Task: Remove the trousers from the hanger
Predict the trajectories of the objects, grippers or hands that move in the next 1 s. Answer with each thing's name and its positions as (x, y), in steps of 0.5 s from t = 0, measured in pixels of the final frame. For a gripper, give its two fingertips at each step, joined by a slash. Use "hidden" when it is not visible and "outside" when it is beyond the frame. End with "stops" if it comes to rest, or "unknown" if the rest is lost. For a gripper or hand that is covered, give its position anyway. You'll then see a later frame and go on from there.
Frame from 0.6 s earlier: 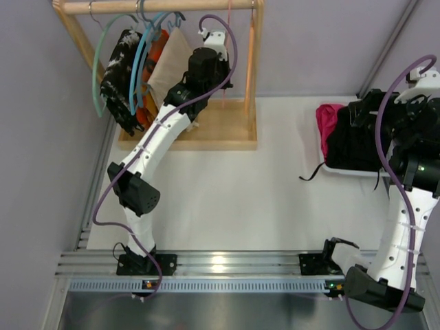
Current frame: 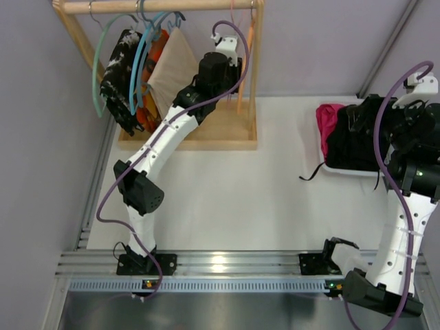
robot's left gripper: (233, 76)/(242, 78) (211, 95)/(232, 102) (187, 118)/(207, 126)
robot's right gripper: (351, 108)/(381, 109) (347, 115)/(377, 116) (338, 125)/(366, 122)

